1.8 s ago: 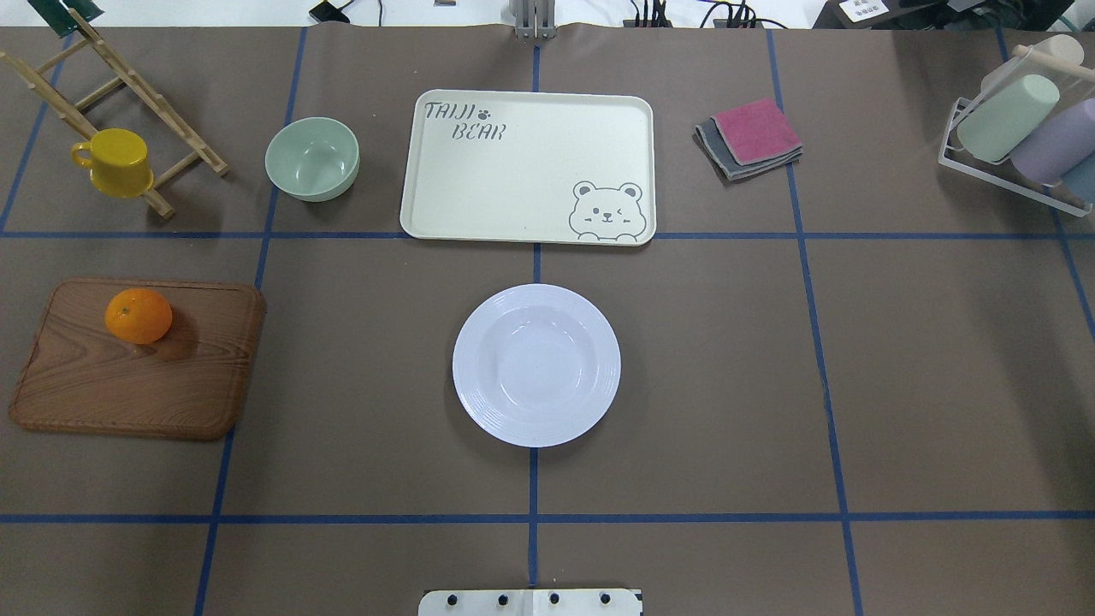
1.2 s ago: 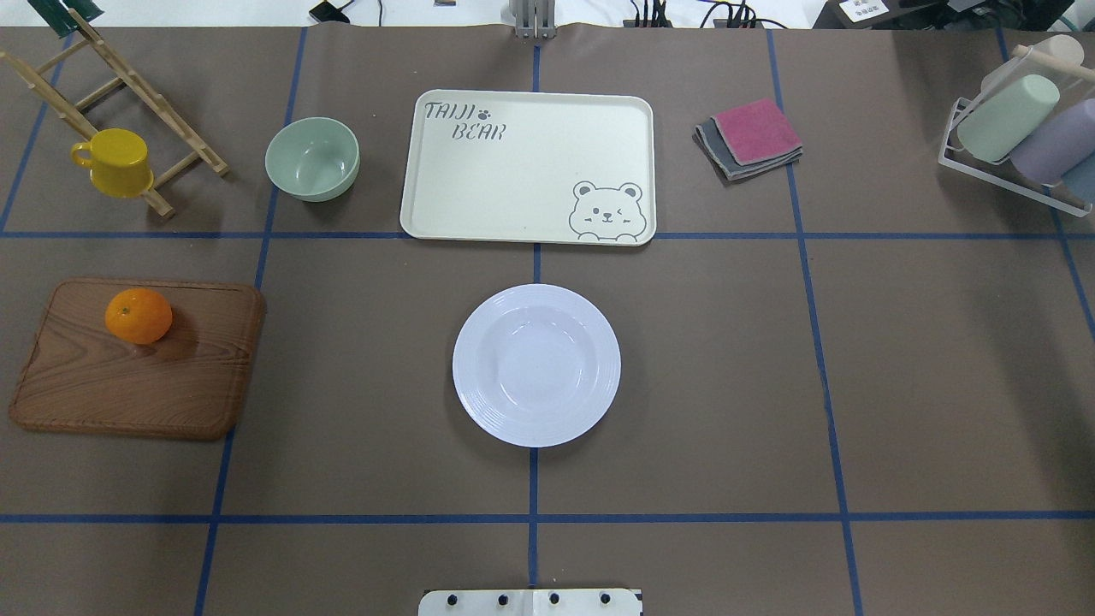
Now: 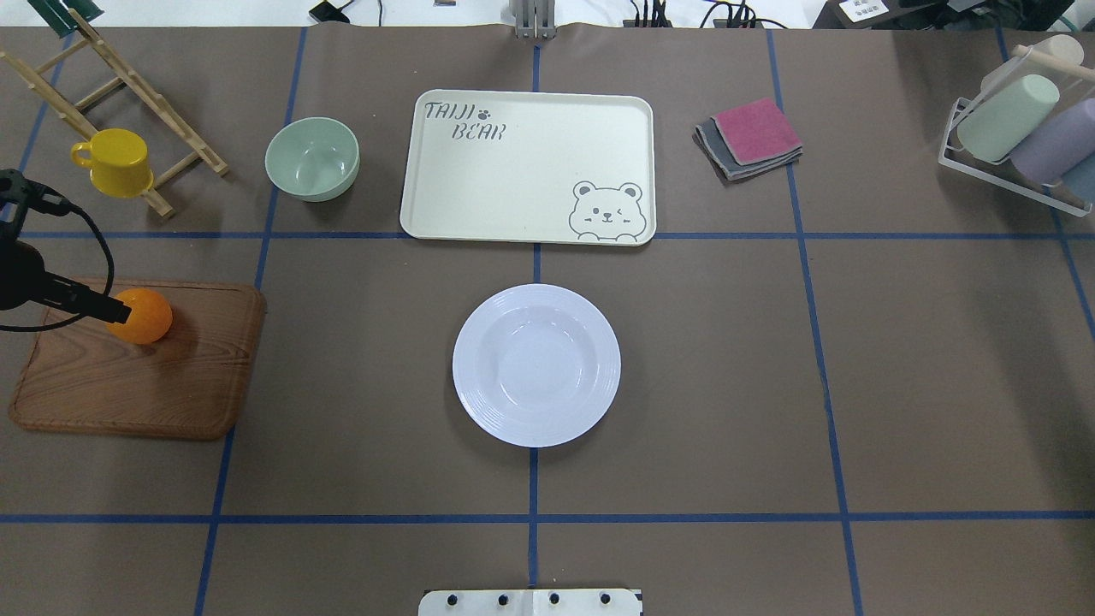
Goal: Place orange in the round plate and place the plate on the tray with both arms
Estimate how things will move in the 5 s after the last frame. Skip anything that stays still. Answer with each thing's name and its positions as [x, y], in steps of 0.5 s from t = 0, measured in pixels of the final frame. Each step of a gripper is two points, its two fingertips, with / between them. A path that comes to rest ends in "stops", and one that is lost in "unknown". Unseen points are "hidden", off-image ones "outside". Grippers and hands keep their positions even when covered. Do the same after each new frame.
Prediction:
orange: [139, 315] [138, 315] [137, 315] [134, 315] [154, 303] [242, 259] [414, 290] [508, 328] [535, 343] stops
robot's left gripper: [68, 293]/[126, 314] [110, 296]/[166, 316] [107, 299]/[164, 319] [122, 306]/[172, 325] [147, 300]/[190, 317] [236, 259]/[284, 270] [391, 288]/[444, 291] [496, 331]/[549, 332] [507, 348]/[571, 352] [445, 311]/[515, 325] [217, 221]/[285, 254]
robot's right gripper: outside outside outside outside outside outside outside outside outside outside [1013, 225]/[1072, 235]

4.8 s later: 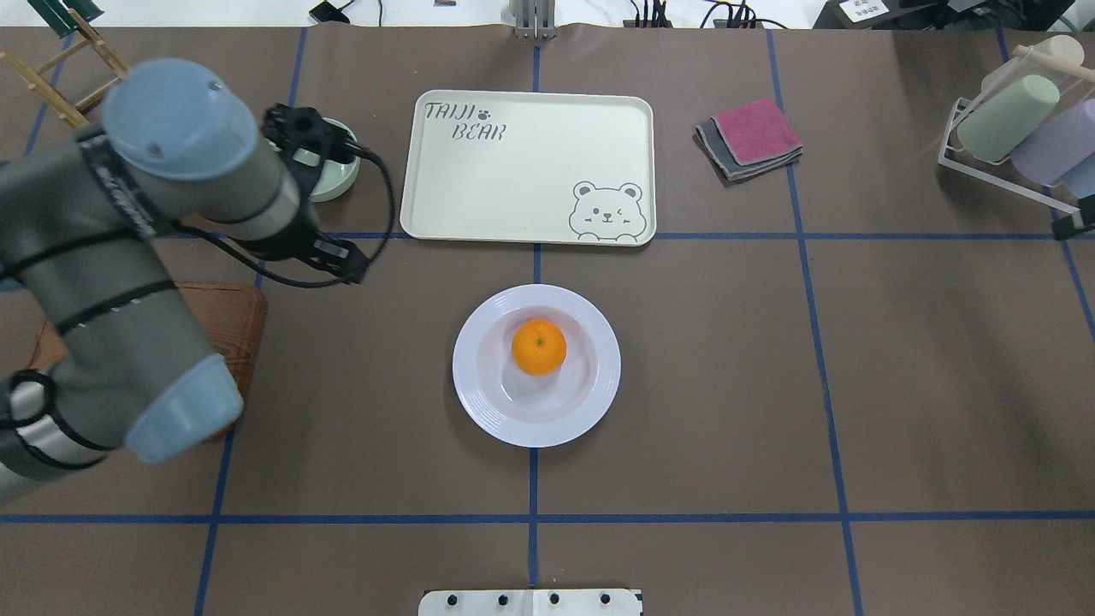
orange: [539, 346] [539, 346] [539, 346] [539, 346] [539, 346] [539, 346] [536, 344] [527, 335] [518, 286] [511, 226] [520, 160]
white round plate: [536, 364] [536, 364] [536, 364] [536, 364] [536, 364] [536, 364] [533, 362] [523, 353] [519, 308] [519, 252] [524, 182]
robot's left gripper: [288, 249]/[357, 277] [56, 164]/[121, 210] outside outside outside stops
robot's right gripper: [1061, 234]/outside [904, 210]/[957, 238] [763, 242]/[812, 280] [675, 307]/[719, 350] [640, 358]/[675, 399] [607, 369]/[635, 407] [589, 370]/[611, 400] [579, 378]/[585, 386] [576, 340]/[578, 343] [582, 273]/[583, 276] [579, 205]/[580, 207]

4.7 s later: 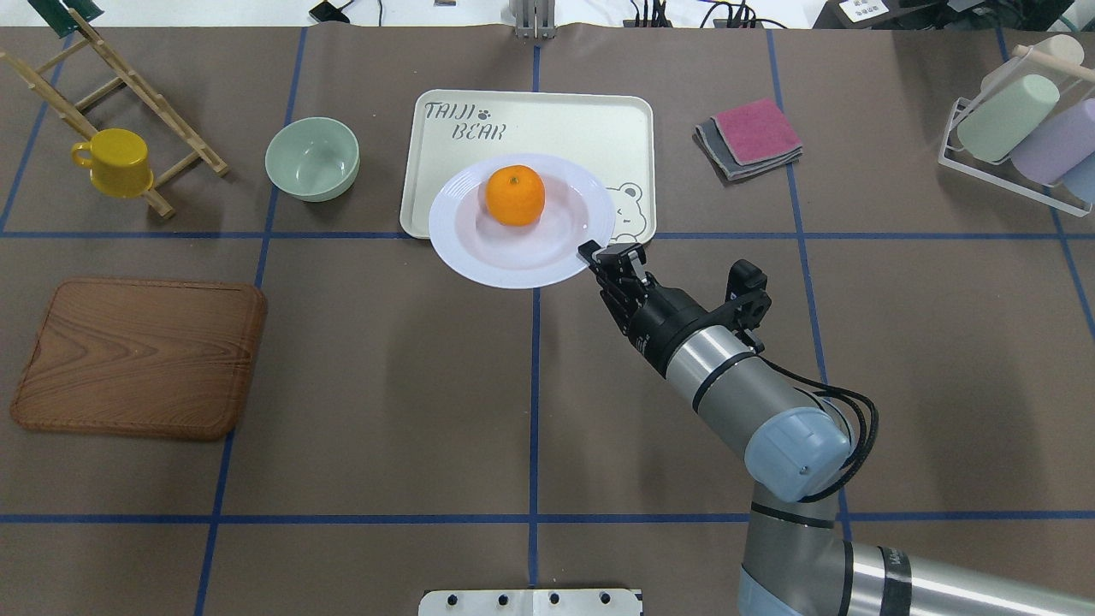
orange: [515, 195] [524, 135] [532, 119] [537, 125] stops
white round plate: [522, 221] [525, 154] [532, 136] [534, 142] stops
robot's right gripper: [585, 244]/[585, 246] [571, 180]/[572, 182] [573, 154]/[573, 158] [556, 168]/[585, 200] [641, 169]/[703, 185] [844, 145]/[910, 140] [1054, 187]/outside outside outside stops

